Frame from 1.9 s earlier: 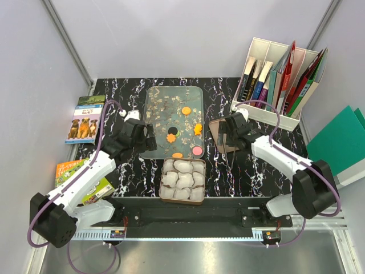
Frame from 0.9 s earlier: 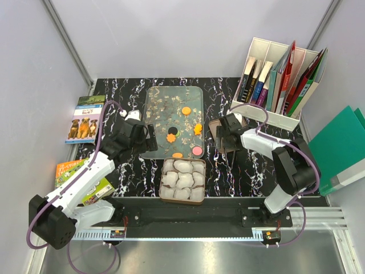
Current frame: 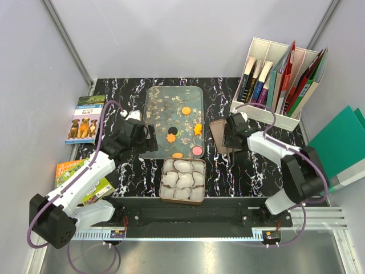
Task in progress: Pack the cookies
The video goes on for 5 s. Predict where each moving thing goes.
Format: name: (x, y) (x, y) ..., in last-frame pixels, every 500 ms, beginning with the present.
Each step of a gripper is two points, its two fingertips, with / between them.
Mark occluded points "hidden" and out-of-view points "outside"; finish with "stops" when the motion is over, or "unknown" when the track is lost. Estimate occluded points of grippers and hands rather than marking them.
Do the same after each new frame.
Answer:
metal tongs: (230, 147) (229, 136) (220, 125) (211, 115) (204, 114) (198, 115) (194, 116) (193, 116) (194, 119) (197, 117) (199, 157)
round orange cookie: (186, 111) (186, 111) (186, 111) (186, 111) (186, 111) (186, 111) (186, 111) hidden hidden (187, 104) (184, 141)
robot's right gripper: (225, 144)/(234, 145) (224, 131)/(230, 132) (218, 124)/(223, 124) (209, 113)/(211, 113) (199, 116)/(202, 116) (193, 121)/(200, 120) (192, 124)/(202, 122) (189, 123)/(199, 121) (192, 125)/(198, 123) (195, 120)/(201, 119) (197, 169)/(203, 166)

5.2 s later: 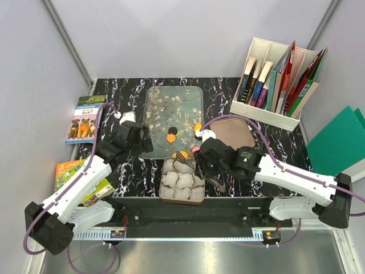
metal tongs: (200, 171) (200, 176) (199, 177) (198, 177) (197, 176) (193, 160) (183, 148) (179, 147) (180, 147) stops
round orange cookie: (183, 155) (185, 161) (184, 162) (184, 165) (183, 168) stops
robot's right gripper: (197, 173)/(203, 170) (198, 178)/(204, 175) (197, 178)/(203, 175) (195, 180)/(202, 177) (193, 179)/(203, 175) (187, 160)/(198, 156) (180, 153)/(189, 149) (177, 152)/(186, 148) (177, 152)/(187, 147) (181, 153)/(188, 150) (180, 151)/(187, 148)

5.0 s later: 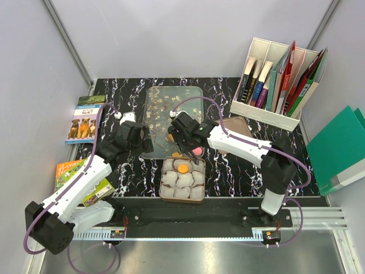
metal tongs: (182, 148) (181, 148) (181, 150) (185, 145) (194, 155) (197, 172) (196, 185) (195, 181) (198, 167) (208, 140) (202, 131)
orange flower-shaped cookie: (171, 138) (170, 138) (169, 138) (172, 131) (175, 140) (177, 158) (178, 173) (175, 179) (174, 182) stops
robot's right gripper: (180, 151)/(187, 148) (179, 153)/(188, 149) (179, 156)/(187, 152) (181, 151)/(187, 148) (194, 154)/(200, 151) (196, 184)/(201, 180) (192, 189)/(197, 185) (185, 192)/(196, 184) (194, 168)/(207, 163) (203, 146)/(215, 144) (197, 138)/(207, 136)

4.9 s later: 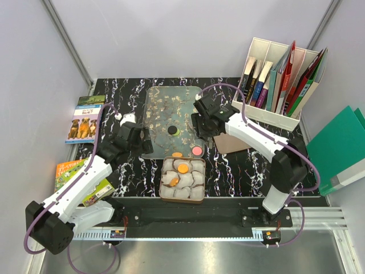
metal tongs: (202, 131) (203, 135) (204, 142) (204, 142) (204, 141) (210, 137) (209, 136) (204, 139) (203, 143) (202, 141) (203, 139)
orange fish-shaped cookie: hidden hidden hidden hidden (195, 126) (194, 131) stops
robot's right gripper: (197, 137)/(208, 135) (198, 138)/(208, 136) (200, 144)/(210, 142) (200, 144)/(209, 143) (202, 144)/(207, 143) (207, 133)/(211, 133) (203, 141)/(211, 139) (200, 144)/(212, 141) (199, 145)/(210, 143) (201, 144)/(209, 142) (201, 140)/(209, 138)

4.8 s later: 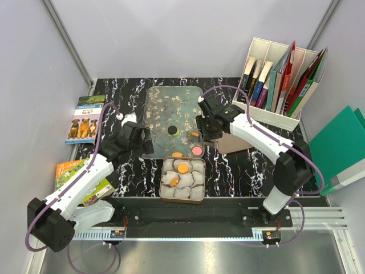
metal tongs: (202, 139) (204, 137) (207, 154) (206, 175) (203, 182) (203, 182) (202, 182) (200, 178) (192, 154) (183, 139) (182, 133)
orange fish-shaped cookie: (195, 134) (195, 129) (193, 145) (190, 166) (187, 173) (187, 174) (186, 180) stops
robot's right gripper: (201, 141)/(209, 139) (204, 136)/(212, 134) (201, 158)/(209, 155) (204, 182)/(212, 178) (202, 182)/(210, 178) (201, 183)/(210, 179) (199, 185)/(210, 179) (199, 184)/(210, 178) (185, 156)/(197, 150) (181, 140)/(191, 136) (181, 136)/(192, 132)

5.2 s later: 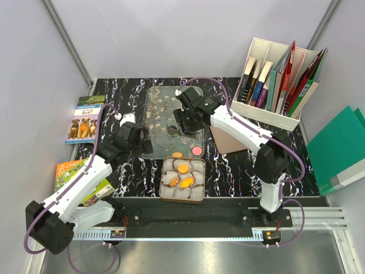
metal tongs: (182, 132) (181, 134) (181, 134) (182, 128) (198, 139) (204, 164) (212, 169) (215, 172) (216, 173) (215, 172) (213, 172)
round black cookie: (172, 130) (172, 130) (172, 130) (171, 125) (181, 132) (183, 157) (194, 160) (198, 163) stops
robot's right gripper: (181, 134)/(191, 131) (179, 137)/(189, 134) (181, 136)/(188, 134) (183, 131)/(189, 129) (200, 143)/(206, 141) (202, 165)/(208, 163) (210, 170)/(216, 168) (214, 172)/(220, 170) (213, 173)/(221, 170) (211, 173)/(220, 170) (210, 171)/(220, 168)

